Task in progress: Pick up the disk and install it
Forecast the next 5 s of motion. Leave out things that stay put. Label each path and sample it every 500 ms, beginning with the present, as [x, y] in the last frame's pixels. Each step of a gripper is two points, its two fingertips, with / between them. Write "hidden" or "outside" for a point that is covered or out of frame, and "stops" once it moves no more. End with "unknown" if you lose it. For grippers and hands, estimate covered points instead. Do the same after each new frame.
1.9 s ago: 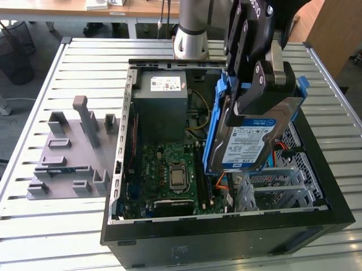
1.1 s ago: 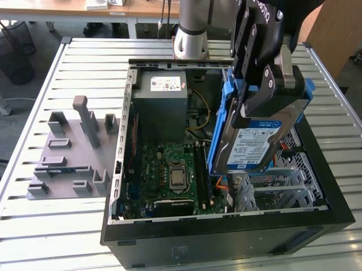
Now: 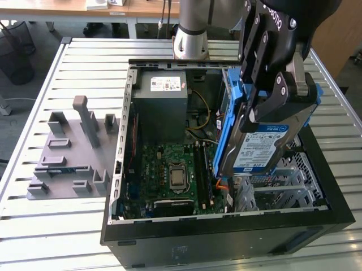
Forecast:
hard disk in blue caddy: [262, 130] [265, 131] [268, 133] [272, 134] [276, 135] [279, 136] [280, 136] [283, 136] [286, 137] [289, 138] [292, 138]
black two-finger gripper: [247, 131]/[244, 117] [250, 132]/[246, 118] [253, 133]/[250, 119] [258, 134]/[255, 120] [263, 134]/[259, 120] [267, 135]/[263, 121] [268, 135]/[264, 121] [270, 136]/[266, 122] [274, 136]/[270, 122] [278, 137]/[274, 123] [282, 138]/[278, 124]

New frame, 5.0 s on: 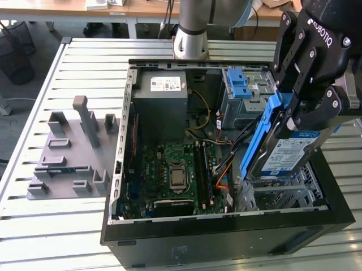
hard disk in blue caddy: [292, 138] [296, 139] [299, 140] [301, 141] [302, 142] [302, 144] [302, 144] [301, 145] [300, 146] [299, 148] [298, 149]
black two-finger gripper: [282, 138]/[278, 124] [286, 139]/[282, 125] [290, 140]/[286, 126] [293, 141]/[288, 127] [294, 142]/[289, 128] [294, 144]/[289, 129] [294, 144]/[289, 130] [293, 145]/[288, 131] [293, 146]/[288, 133] [292, 148]/[287, 134] [290, 149]/[286, 136]

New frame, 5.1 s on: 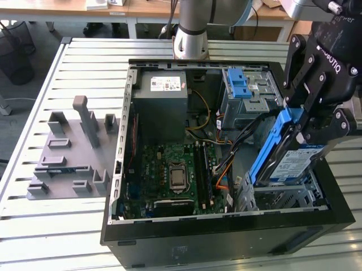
hard disk in blue caddy: [298, 149] [297, 150] [296, 151] [295, 152] [294, 153] [294, 153] [293, 154] [292, 155] stops
black two-finger gripper: [290, 150]/[286, 136] [289, 151]/[285, 137] [288, 152]/[284, 139] [288, 153]/[283, 140] [287, 155]/[282, 141] [287, 155]/[282, 141] [286, 156]/[281, 143] [285, 157]/[280, 144] stops

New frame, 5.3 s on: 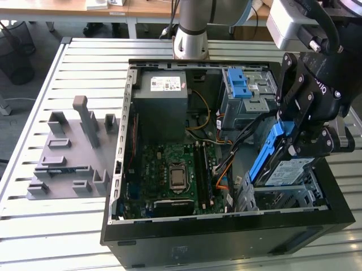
hard disk in blue caddy: [290, 158] [290, 158] [289, 159] [288, 159] [283, 166] [278, 173] [273, 180] [267, 186] [265, 189] stops
black two-finger gripper: [283, 160]/[278, 147] [282, 161]/[278, 148] [282, 161]/[277, 148] [281, 162]/[277, 149] [281, 164]/[276, 148] [281, 165]/[275, 146] [281, 167]/[274, 144] [281, 168]/[272, 143] [279, 168]/[272, 146] [276, 166]/[271, 151] [273, 164]/[271, 157]

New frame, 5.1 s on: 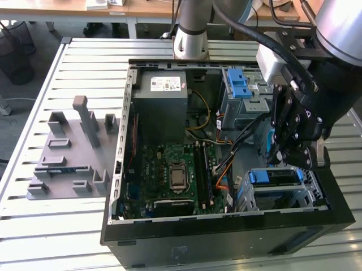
black two-finger gripper: [273, 164]/[271, 158] [272, 165]/[270, 162] [270, 168]/[269, 164] [270, 168]/[269, 165] [270, 168]/[269, 165] [272, 168]/[271, 165] [274, 168]/[273, 165] [278, 168]/[277, 165] [280, 168]/[279, 164] stops

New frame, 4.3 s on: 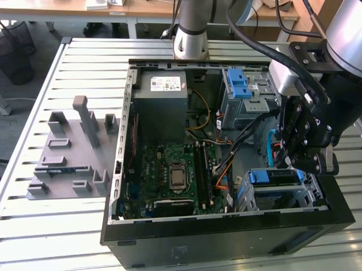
black two-finger gripper: [281, 168]/[280, 164] [283, 167]/[281, 164] [283, 166]/[282, 163] [284, 165]/[283, 161] [285, 163]/[284, 160] [287, 160]/[286, 157] [288, 159]/[286, 156] [288, 159]/[287, 155] [288, 160]/[287, 156] stops

